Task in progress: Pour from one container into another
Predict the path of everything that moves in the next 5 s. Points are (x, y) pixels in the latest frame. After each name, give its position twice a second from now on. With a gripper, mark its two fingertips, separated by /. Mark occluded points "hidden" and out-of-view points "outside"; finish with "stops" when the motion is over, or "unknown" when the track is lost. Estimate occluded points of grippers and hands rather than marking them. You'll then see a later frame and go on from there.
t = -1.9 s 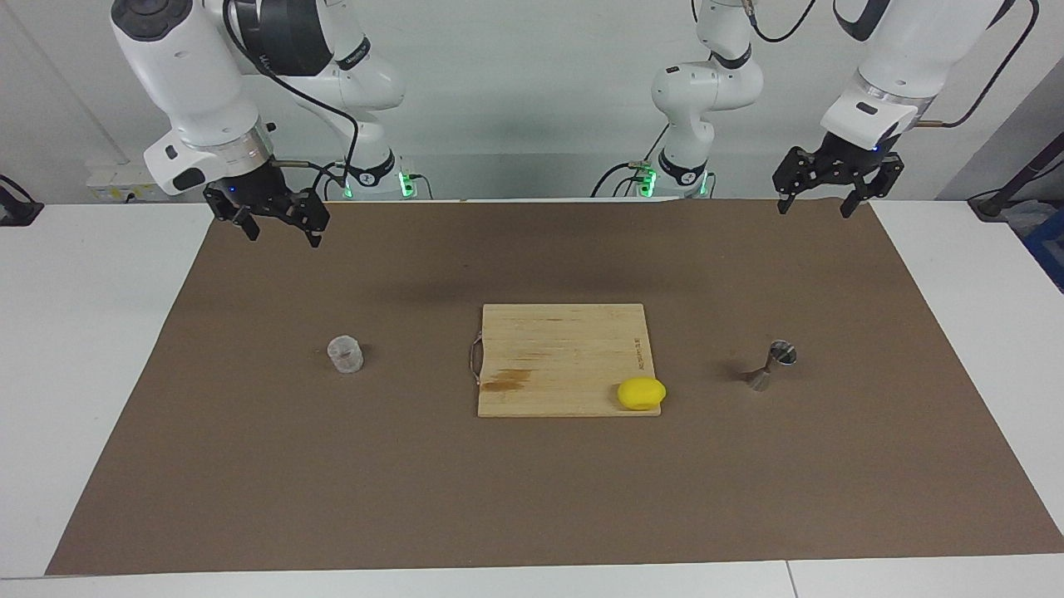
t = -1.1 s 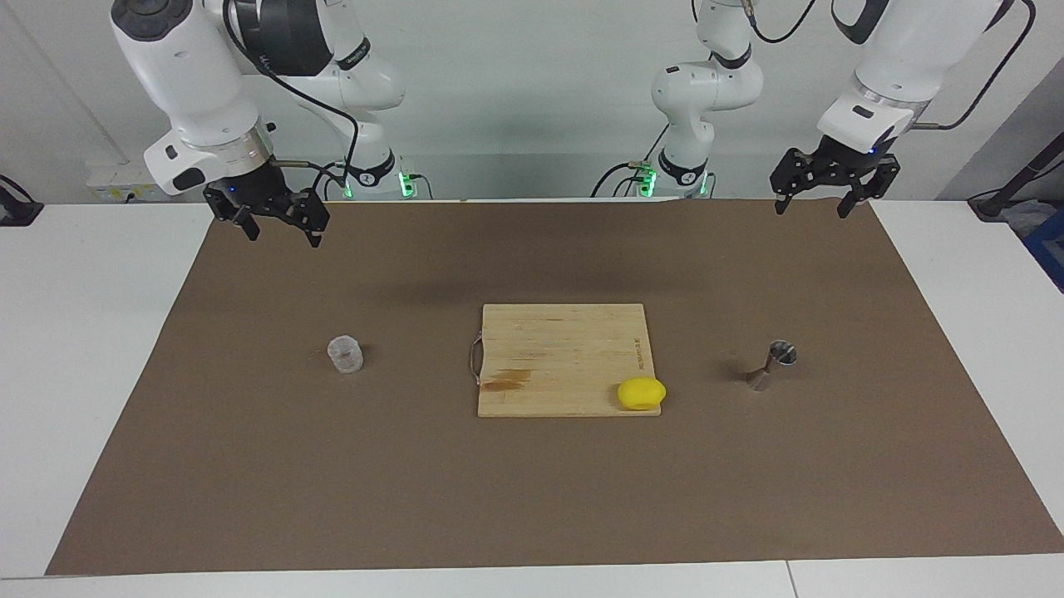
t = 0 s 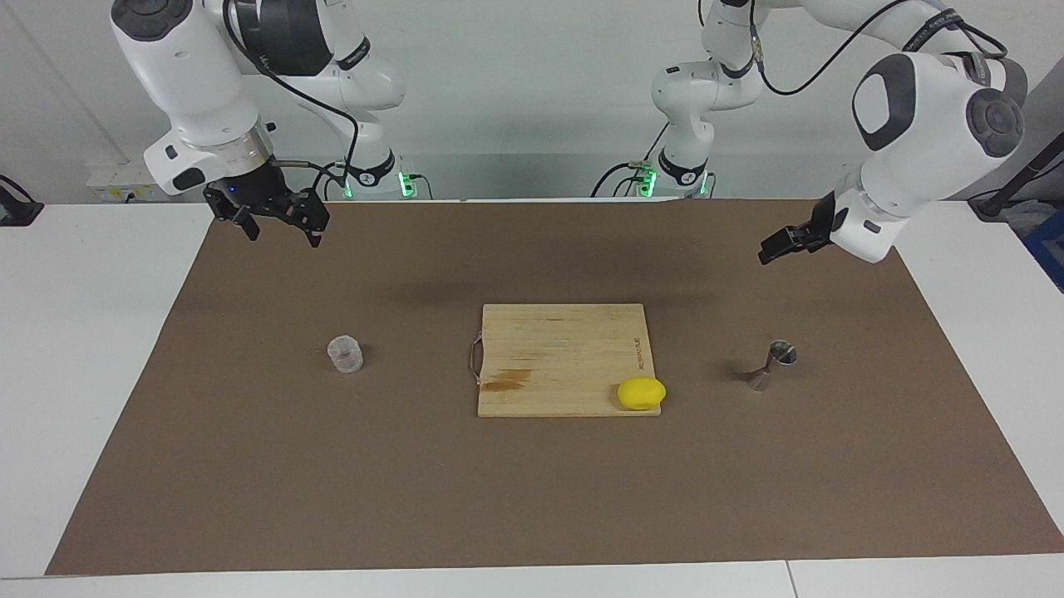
metal jigger: (771, 365) (771, 365) (771, 365) (771, 365) (771, 365) (771, 365) (771, 365) (771, 365) (769, 364) (763, 360) (734, 352)
robot's left gripper: (765, 259)/(808, 248) (805, 299)/(815, 264) (822, 330)/(802, 288) (826, 355)/(795, 313) (817, 365)/(784, 325) (804, 368)/(772, 329) (795, 368)/(763, 330) (788, 369)/(759, 334) (782, 366)/(762, 342) (779, 364)/(762, 343) (748, 355)/(734, 330)

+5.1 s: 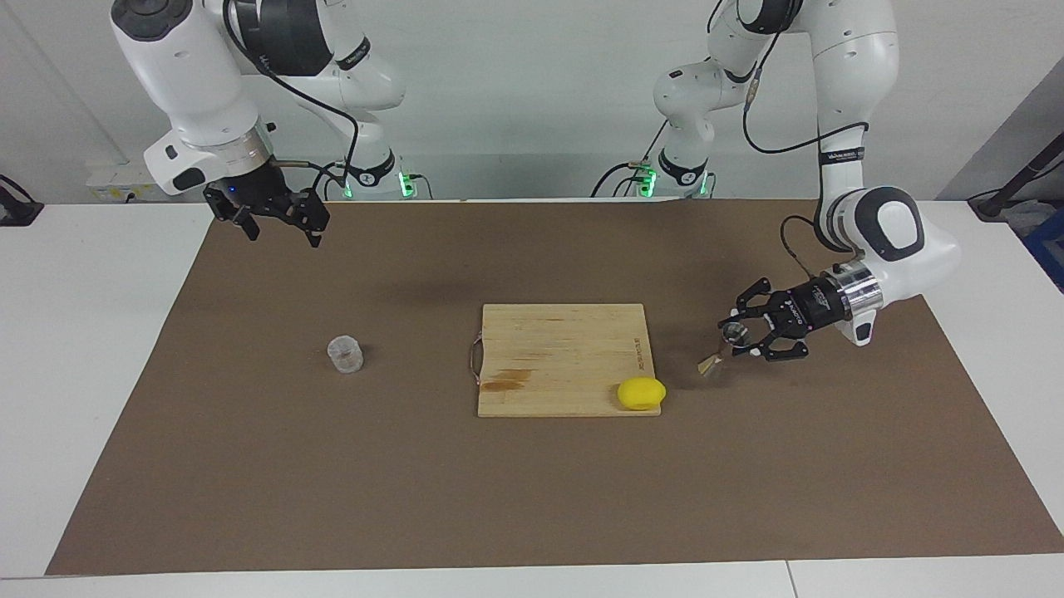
metal jigger: (723, 349) (657, 358) (590, 357) (545, 352) (520, 350) (516, 352) stops
robot's left gripper: (735, 354)/(722, 329) (657, 362)/(645, 337) (593, 363)/(580, 338) (534, 353)/(520, 331) (518, 355)/(503, 334) (515, 356)/(501, 335) (511, 357)/(497, 336) (509, 358)/(496, 337) (509, 358)/(495, 337) (517, 363)/(494, 330) (515, 361)/(490, 322)
robot's right gripper: (258, 236)/(315, 242) (258, 236)/(315, 242) (258, 236)/(315, 242) (258, 236)/(315, 242) (258, 236)/(315, 242) (258, 236)/(315, 242) (258, 237)/(314, 244) (258, 248)/(301, 265) (273, 287)/(292, 318) (291, 330)/(301, 367) (304, 346)/(306, 387)

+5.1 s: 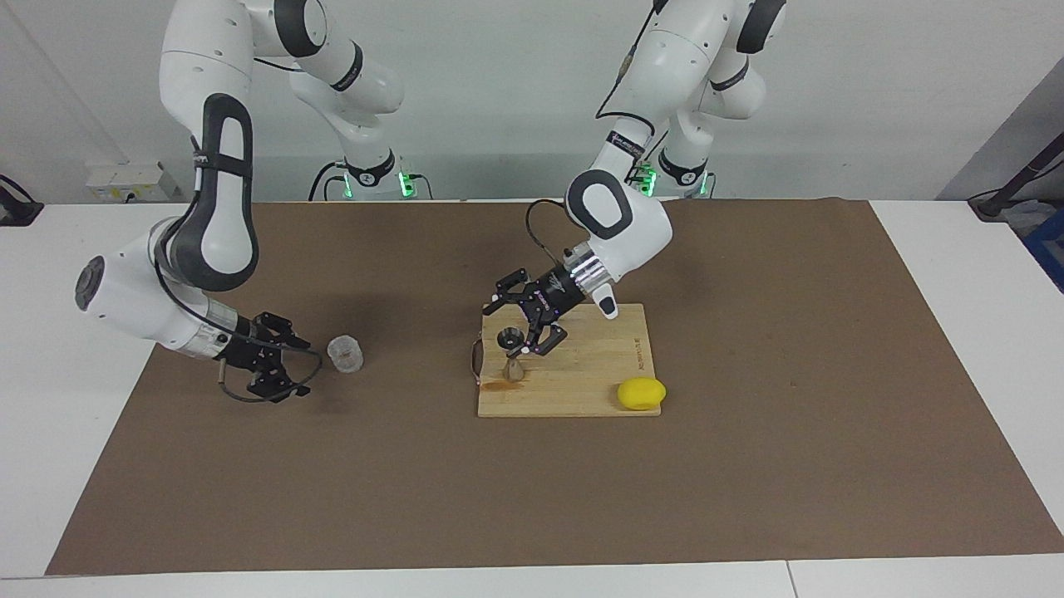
small clear cup: (344, 354) (344, 354) (344, 354) (345, 354) (346, 354) (348, 356) (400, 362) (442, 364) (476, 356) (492, 348) (478, 348)
robot's left gripper: (509, 358)/(486, 318) (516, 348)/(490, 308) (556, 354)/(531, 315) (597, 358)/(590, 326) (657, 371)/(669, 346) (716, 354)/(753, 344) (769, 309)/(821, 310) (786, 237)/(842, 240) (787, 216)/(843, 218) stops
robot's right gripper: (307, 350)/(307, 391) (333, 348)/(333, 388) (342, 342)/(342, 382) (349, 340)/(347, 378) (354, 349)/(353, 370) (355, 352)/(353, 374) (405, 360)/(402, 384) (440, 362)/(438, 386) (475, 355)/(474, 379) (483, 345)/(486, 368) (478, 343)/(483, 365)

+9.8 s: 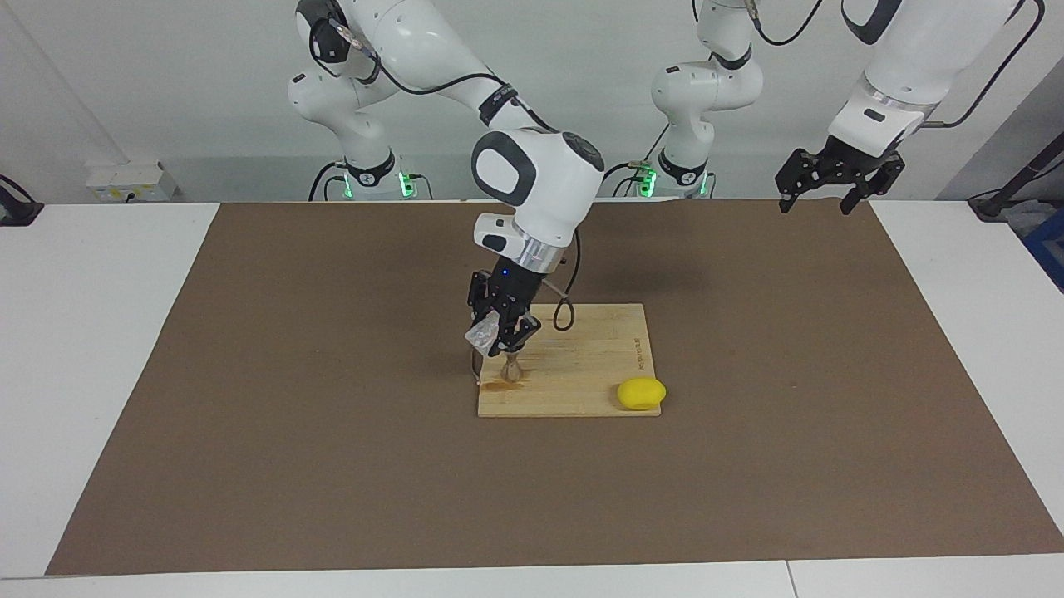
small clear cup: (485, 334) (483, 335) (476, 337) (467, 342) (444, 355) (407, 371) (370, 372) (349, 368) stops
robot's right gripper: (474, 335)/(492, 354) (471, 335)/(488, 355) (471, 334)/(486, 354) (463, 337)/(475, 359) (444, 348)/(452, 371) (403, 370)/(404, 395) (372, 370)/(371, 393) (354, 364)/(352, 387) (354, 361)/(352, 383) (338, 349)/(333, 388) (298, 331)/(311, 365)

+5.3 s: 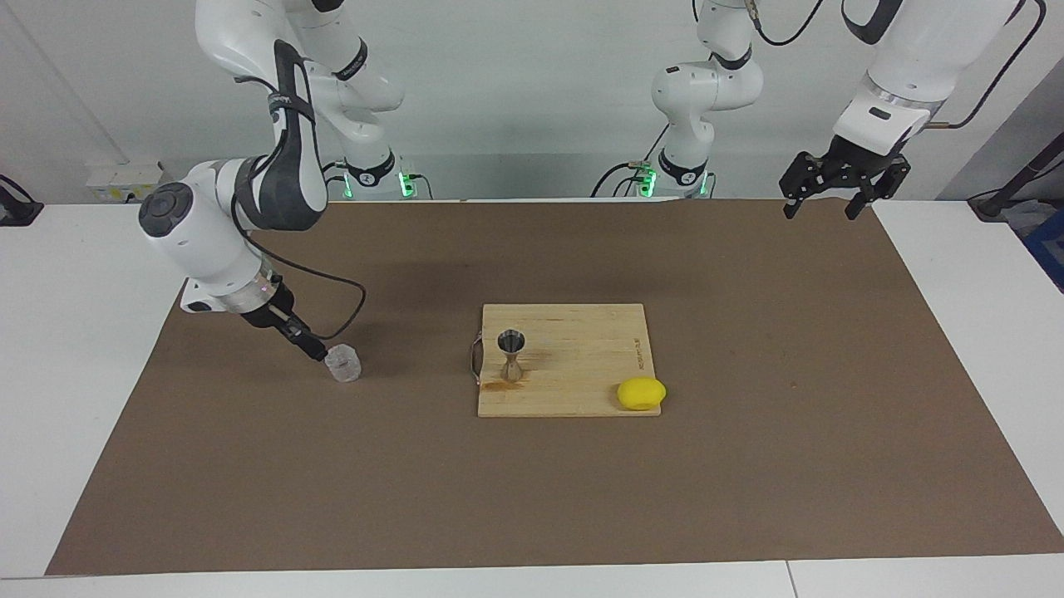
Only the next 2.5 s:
robot's right gripper: (294, 330)/(322, 356) (294, 293)/(341, 307) (260, 253)/(313, 266) (260, 236)/(315, 249) (266, 240)/(321, 251) (264, 231)/(319, 242)

